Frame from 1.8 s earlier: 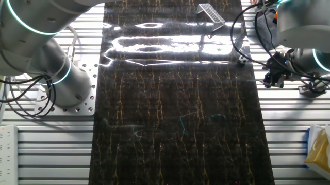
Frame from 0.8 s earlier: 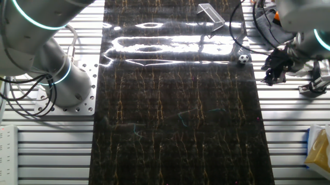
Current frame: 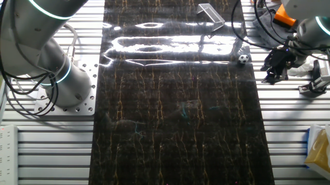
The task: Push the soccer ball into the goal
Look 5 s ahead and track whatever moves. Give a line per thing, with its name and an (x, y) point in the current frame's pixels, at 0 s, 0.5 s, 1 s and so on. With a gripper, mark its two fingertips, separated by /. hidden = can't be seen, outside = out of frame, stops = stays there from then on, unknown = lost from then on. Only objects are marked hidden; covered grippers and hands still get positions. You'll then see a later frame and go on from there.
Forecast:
gripper: (262, 73)/(263, 82) (261, 73)/(262, 82) (262, 73)/(262, 82) (262, 75)/(262, 80) (263, 74)/(262, 79) (264, 72)/(263, 77) (268, 69)/(267, 74) (269, 68)/(269, 72) (269, 68)/(268, 73) stops

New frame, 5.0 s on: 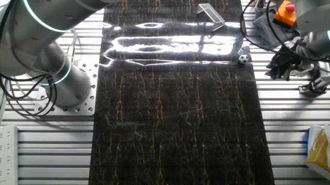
gripper: (267, 70)/(266, 75) (260, 76)/(259, 81) (257, 78)/(256, 83) (255, 80)/(254, 84) (254, 80)/(253, 84) stops

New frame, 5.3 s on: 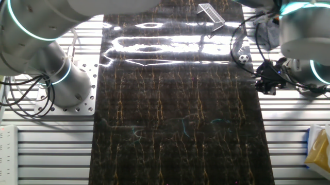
small soccer ball: (243, 59) (243, 59) (243, 59) (243, 59) (243, 59) (239, 59) (235, 59) (229, 59) (220, 60) stops
gripper: (253, 81)/(253, 86) (252, 80)/(252, 86) (251, 78)/(251, 83) (254, 69)/(254, 74) (252, 65)/(252, 69) (251, 61)/(251, 66) (244, 58)/(244, 63) (244, 57)/(243, 61) (241, 55)/(240, 60) (239, 57)/(238, 61) (239, 57)/(239, 62)

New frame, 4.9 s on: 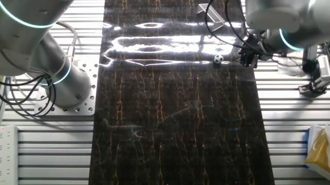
gripper: (239, 57)/(239, 62) (239, 58)/(240, 62) (239, 58)/(240, 62) (239, 58)/(240, 62) (239, 58)/(240, 62) (239, 58)/(240, 62) (239, 58)/(240, 62) (239, 58)/(240, 62) (239, 58)/(240, 62) (240, 58)/(241, 62) (257, 60)/(259, 64)

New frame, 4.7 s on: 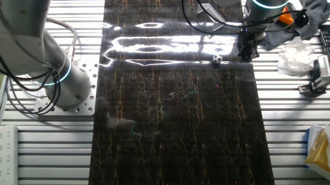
gripper: (242, 58)/(243, 62) (262, 61)/(264, 65) (267, 61)/(269, 65) (257, 59)/(258, 63) (256, 59)/(257, 64) (258, 60)/(259, 64) (258, 59)/(259, 63) (256, 59)/(258, 64) (250, 58)/(252, 62) (244, 57)/(245, 61) (234, 56)/(236, 60)

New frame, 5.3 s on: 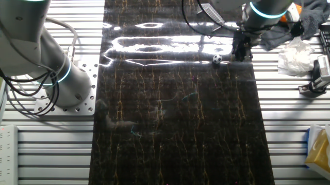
small soccer ball: (218, 59) (218, 59) (218, 59) (216, 59) (218, 59) (218, 59) (218, 59) (217, 59) (215, 59) (210, 59) (205, 58)
gripper: (234, 56)/(235, 61) (228, 57)/(228, 61) (225, 58)/(226, 62) (222, 57)/(223, 62) (221, 58)/(221, 63) (232, 62)/(233, 67) (234, 62)/(235, 67) (229, 62)/(229, 66) (220, 59)/(221, 64) stops

